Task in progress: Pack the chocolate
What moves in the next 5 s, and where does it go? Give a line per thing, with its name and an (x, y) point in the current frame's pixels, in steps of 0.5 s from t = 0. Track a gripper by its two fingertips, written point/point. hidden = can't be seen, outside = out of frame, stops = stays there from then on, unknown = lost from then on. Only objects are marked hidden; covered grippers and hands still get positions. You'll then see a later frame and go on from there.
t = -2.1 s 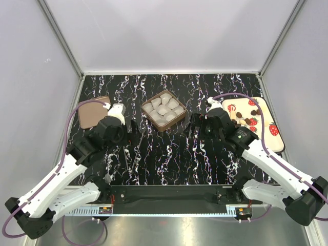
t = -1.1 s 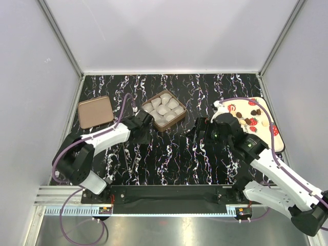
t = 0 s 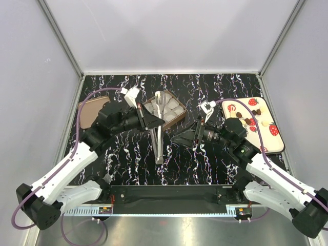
metal tongs: (158, 128) (169, 126) (181, 123) (197, 127) (202, 150) (203, 155) (203, 155) (203, 155) (200, 155) stops
robot's left gripper: (164, 121)/(164, 121) (176, 119)/(176, 119) (174, 117)/(181, 118) (143, 120)/(157, 119) (126, 125)/(143, 125) (126, 126)/(142, 127) (123, 128)/(140, 129) (121, 129)/(138, 131) (120, 130)/(137, 132) stops
robot's right gripper: (172, 138)/(175, 134) (171, 137)/(173, 134) (174, 135)/(174, 135) (191, 133)/(191, 133) (197, 152)/(197, 152) (196, 156)/(197, 156) (189, 146)/(205, 148) (197, 152)/(214, 157) (194, 152)/(210, 157) (192, 151)/(208, 155) (192, 149)/(208, 154)

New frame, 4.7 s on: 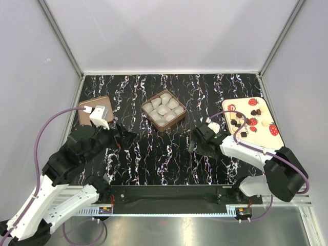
metal tongs: (199, 154) (199, 154) (198, 154) (196, 154) (195, 154) (194, 154) (195, 133) (215, 117) (235, 114) (242, 116) (243, 117)
robot's left gripper: (119, 131)/(136, 133) (117, 131)/(134, 133) (117, 131)/(134, 133) (115, 131)/(132, 134) (116, 131)/(133, 134) (116, 131)/(133, 134) (116, 131)/(133, 133) (119, 129)/(137, 132) (126, 135)/(142, 138) stops
robot's right gripper: (192, 150)/(208, 155) (191, 149)/(207, 154) (190, 149)/(206, 154) (188, 149)/(203, 152) (188, 152)/(205, 156) (188, 152)/(203, 155) (190, 139)/(199, 140) (204, 127)/(213, 128) (231, 114)/(237, 117) (241, 118)/(246, 121) (238, 118)/(245, 122)

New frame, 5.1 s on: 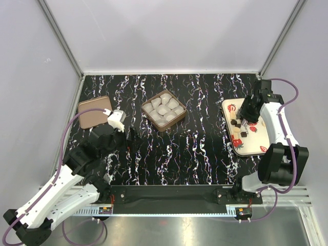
metal tongs: (242, 117) (242, 118) (241, 119) (217, 102) (191, 98) (174, 103) (173, 103) (172, 103) (203, 102) (228, 113) (234, 119)
brown oval chocolate: (239, 115) (239, 115) (239, 115) hidden hidden hidden hidden (167, 100) stops
robot's left gripper: (126, 137)/(142, 140) (126, 137)/(142, 140) (125, 137)/(142, 140) (123, 136)/(140, 139) (118, 134)/(136, 137) stops
robot's right gripper: (238, 118)/(245, 122) (238, 121)/(245, 124) (239, 122)/(243, 124) (234, 105)/(239, 107) (174, 101)/(179, 101) (171, 105)/(175, 105) (169, 106)/(174, 106) (169, 106)/(175, 106) (187, 98)/(194, 98) (228, 119)/(236, 121) (230, 123)/(238, 125)

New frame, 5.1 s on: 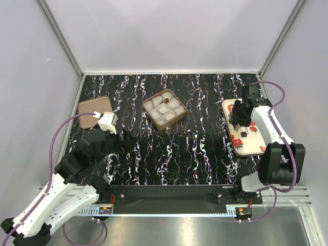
metal tongs: (234, 120) (234, 121) (235, 120) (234, 120) (235, 116) (230, 107) (204, 103) (170, 105) (162, 106) (162, 106) (173, 100)
robot's right gripper: (231, 122)/(239, 125) (232, 124)/(237, 126) (232, 122)/(239, 125) (231, 121)/(238, 123) (233, 118)/(237, 119) (234, 111)/(238, 112) (196, 98)/(200, 98) (164, 105)/(168, 105) (161, 106)/(165, 106) (160, 107)/(166, 107) (169, 101)/(176, 100)

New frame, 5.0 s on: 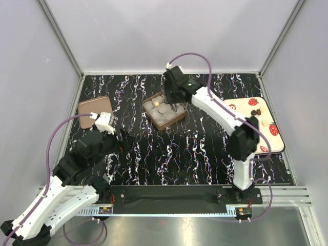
metal tongs: (170, 100) (228, 110) (232, 119) (235, 123) (234, 123) (227, 104) (176, 104) (161, 109) (158, 110) (157, 110) (174, 108)
white square chocolate: hidden (233, 117) hidden hidden hidden hidden hidden hidden hidden (150, 106) (150, 106)
robot's right gripper: (167, 102)/(174, 101) (225, 110)/(233, 112) (230, 122)/(238, 125) (231, 124)/(239, 127) (232, 125)/(237, 127) (225, 106)/(230, 108) (175, 105)/(179, 104) (159, 112)/(163, 112) (156, 114)/(161, 114) (155, 113)/(161, 113) (158, 108)/(165, 108)

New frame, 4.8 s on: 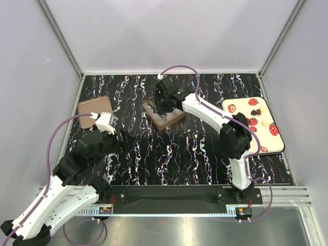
metal tongs: (157, 110) (209, 103) (230, 120) (232, 126) (232, 128) (232, 129) (232, 127) (222, 115) (197, 109) (179, 110) (179, 110)
dark chocolate piece: hidden (234, 122) hidden hidden hidden hidden hidden (204, 120) hidden hidden hidden
robot's right gripper: (155, 112)/(161, 112) (198, 99)/(204, 100) (229, 119)/(236, 122) (229, 127)/(236, 130) (228, 130)/(234, 133) (227, 132)/(234, 135) (228, 131)/(233, 133) (223, 116)/(228, 118) (181, 110)/(186, 110) (176, 114)/(181, 114) (175, 114)/(181, 114)

